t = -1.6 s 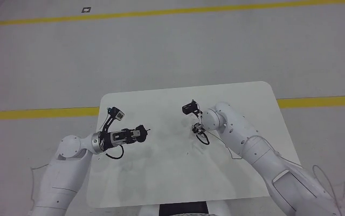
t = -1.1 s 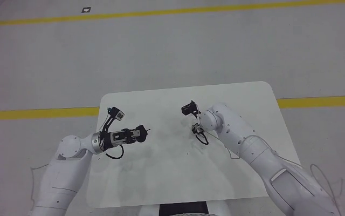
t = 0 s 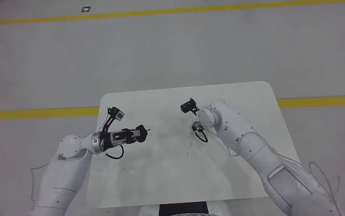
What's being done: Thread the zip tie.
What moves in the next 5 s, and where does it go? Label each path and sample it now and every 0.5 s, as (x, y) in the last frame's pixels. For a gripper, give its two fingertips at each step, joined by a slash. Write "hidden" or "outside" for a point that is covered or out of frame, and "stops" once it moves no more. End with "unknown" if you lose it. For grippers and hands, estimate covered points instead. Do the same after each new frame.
black zip tie: hidden hidden (196, 126) (187, 124) (180, 124) (179, 122) (181, 120) (180, 120) (178, 122) stops
black zip tie: (142, 132) (142, 132) (146, 135) (155, 140) (160, 139) (163, 138) stops
robot's left gripper: (147, 132)/(147, 132) (147, 132)/(147, 132) (149, 134)/(149, 134) (162, 140)/(162, 140) (166, 140)/(166, 140) (168, 136)/(168, 136) stops
robot's right gripper: (196, 128)/(196, 128) (196, 124)/(196, 124) (193, 122)/(193, 122) (185, 120)/(185, 120) (178, 119)/(179, 119) (180, 116)/(180, 116) (183, 115)/(183, 115) (180, 116)/(180, 116) (179, 117)/(179, 117) stops

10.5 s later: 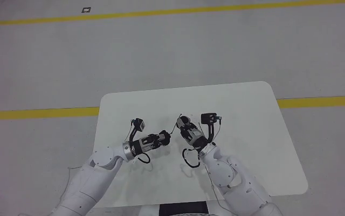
black zip tie: (176, 124) (176, 123) (176, 123) (176, 123) (176, 124) (175, 125) (174, 126) (174, 128) (173, 130) stops
robot's right gripper: (177, 119)/(177, 119) (177, 118)/(177, 118) (178, 118)/(178, 118) (177, 118)/(177, 118) (176, 119)/(177, 119) (176, 120)/(176, 120) (177, 120)/(177, 120) (175, 124)/(175, 124) (175, 125)/(175, 125) (175, 125)/(176, 125) (173, 128)/(174, 128)

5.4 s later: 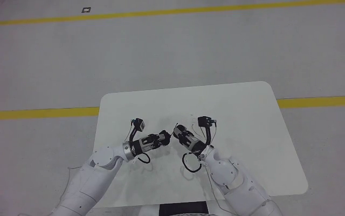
black zip tie: (172, 132) (172, 133) (172, 132) (170, 130) (168, 126) (167, 125) (168, 125) (168, 125) (169, 127) (170, 129) (173, 130)
black zip tie: (164, 136) (164, 136) (164, 136) (163, 134) (161, 131) stops
robot's left gripper: (170, 135)/(170, 135) (170, 135)/(170, 135) (170, 135)/(170, 135) (165, 131)/(165, 130) stops
robot's right gripper: (174, 128)/(174, 128) (173, 129)/(173, 129) (171, 130)/(185, 129) (175, 131)/(194, 125) (172, 135)/(196, 121) (167, 142)/(190, 123) (165, 141)/(185, 124) (169, 132)/(173, 129) (170, 131)/(170, 131) (173, 132)/(173, 132) (177, 132)/(177, 132)

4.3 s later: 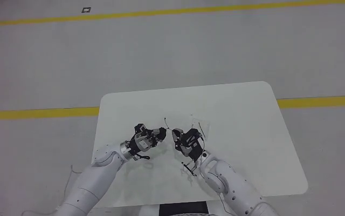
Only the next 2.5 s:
black zip tie: (169, 128) (172, 130) (176, 131) (173, 130) (170, 129) (168, 128)
robot's left gripper: (166, 130)/(166, 130) (165, 129)/(165, 129) (165, 129)/(165, 129) (164, 126)/(164, 126) (163, 125)/(163, 124) (162, 122)/(162, 122)
robot's right gripper: (171, 131)/(172, 131) (176, 132)/(176, 132) (178, 132)/(179, 132) (181, 132)/(182, 132) (187, 129)/(187, 129) (181, 135)/(202, 122)

